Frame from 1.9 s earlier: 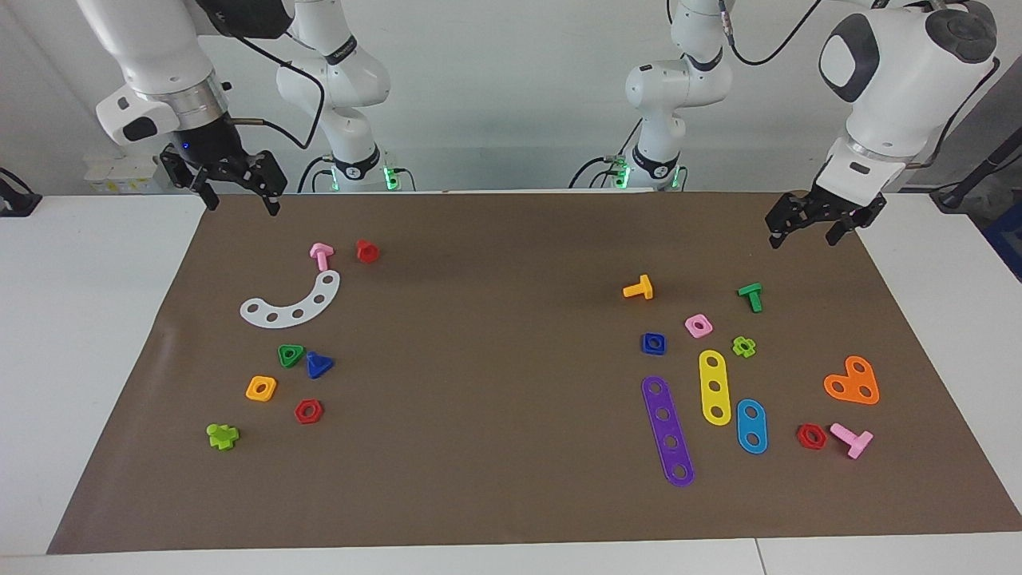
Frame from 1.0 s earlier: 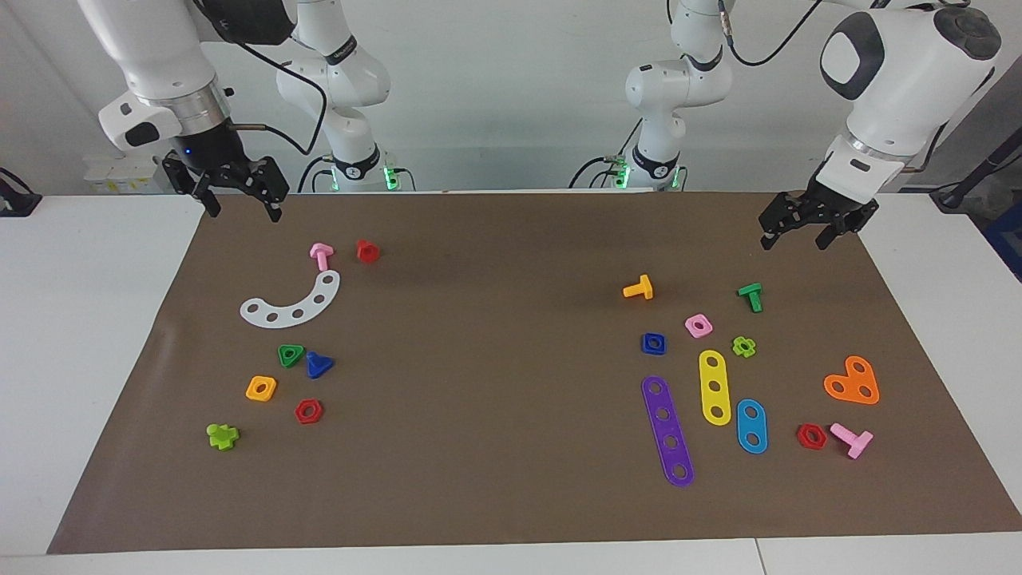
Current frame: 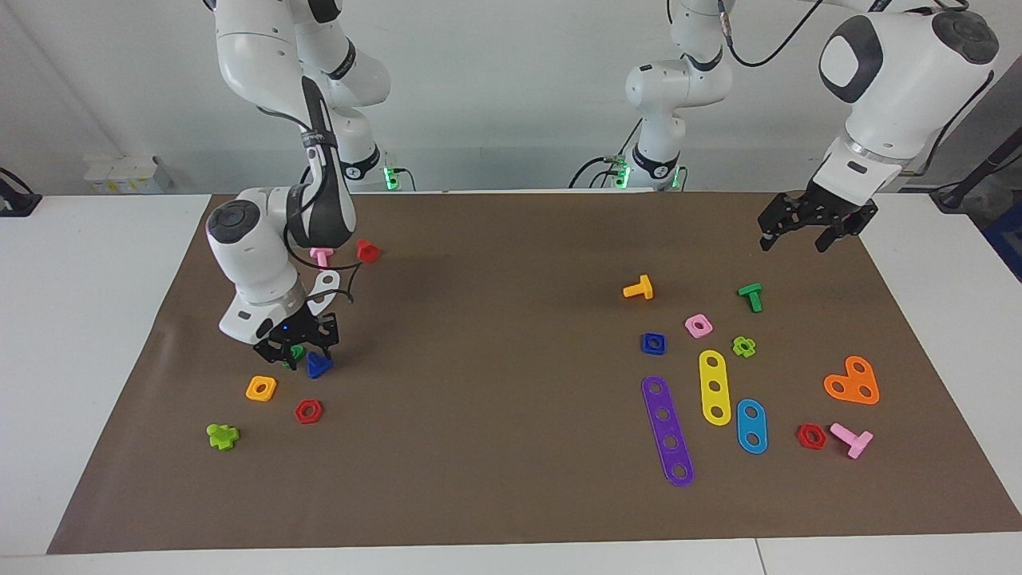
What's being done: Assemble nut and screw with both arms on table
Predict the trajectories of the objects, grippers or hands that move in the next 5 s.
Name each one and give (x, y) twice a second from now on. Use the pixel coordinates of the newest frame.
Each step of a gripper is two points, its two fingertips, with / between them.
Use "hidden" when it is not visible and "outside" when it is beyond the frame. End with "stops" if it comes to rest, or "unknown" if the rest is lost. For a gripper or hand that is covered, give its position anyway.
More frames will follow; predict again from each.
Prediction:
blue triangular-head screw: (318, 364) (318, 364) (318, 365) (319, 367) (337, 369) (477, 369) (513, 379) stops
robot's left gripper: (768, 246)/(820, 247) (768, 247)/(819, 248) (768, 247)/(819, 248) (767, 249)/(818, 249) (766, 253)/(816, 254) (756, 272)/(804, 271) (725, 291)/(771, 290) (683, 312)/(726, 312) (653, 335)/(692, 338) (638, 342)/(673, 347) (639, 341)/(670, 346)
robot's right gripper: (293, 365)/(327, 356) (305, 366)/(327, 358) (307, 365)/(323, 360) (310, 365)/(319, 362) (362, 363)/(373, 363) (480, 366)/(490, 366) (506, 378)/(516, 378) (505, 380)/(515, 380) (493, 375)/(532, 378) (409, 332)/(461, 343) (267, 279)/(324, 289)

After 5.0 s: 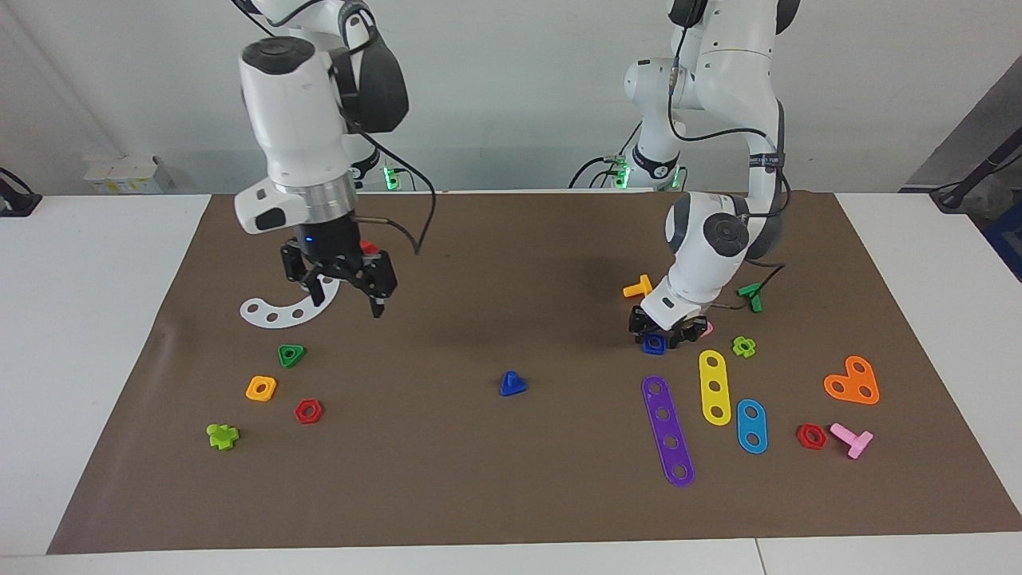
blue square nut: (653, 343) (653, 343) (656, 345) (648, 345) (610, 345) (566, 356) (529, 364) (511, 367) (508, 367) (512, 371) (514, 374)
robot's left gripper: (639, 341)/(670, 345) (642, 342)/(667, 346) (645, 343)/(665, 346) (640, 343)/(661, 345) (579, 337)/(600, 336) (537, 353)/(560, 352) (518, 363)/(541, 363) (498, 367)/(520, 368) (495, 366)/(517, 366) (502, 371)/(525, 371) (501, 371)/(524, 372)
robot's right gripper: (273, 282)/(329, 292) (215, 223)/(273, 234) (201, 198)/(259, 209) (193, 198)/(248, 209) (195, 198)/(250, 208) (196, 197)/(251, 207) (196, 197)/(251, 207) (205, 198)/(259, 206) stops

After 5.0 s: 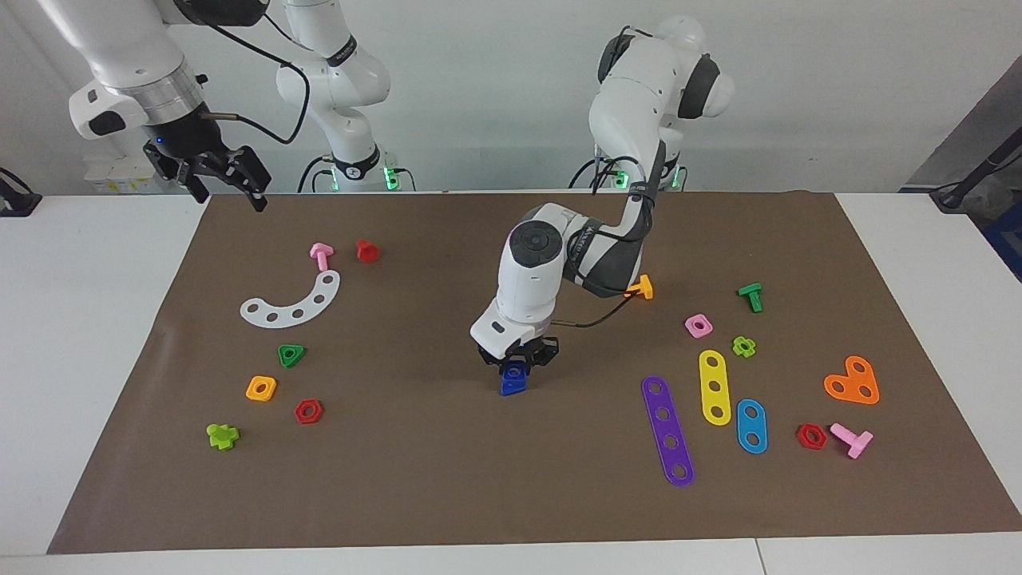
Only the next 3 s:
robot's left gripper: (501, 371)/(524, 372) (500, 375)/(522, 375) (496, 376)/(525, 377) (497, 377)/(535, 378) (584, 368)/(626, 368) (719, 322)/(763, 326) (768, 266)/(820, 269)

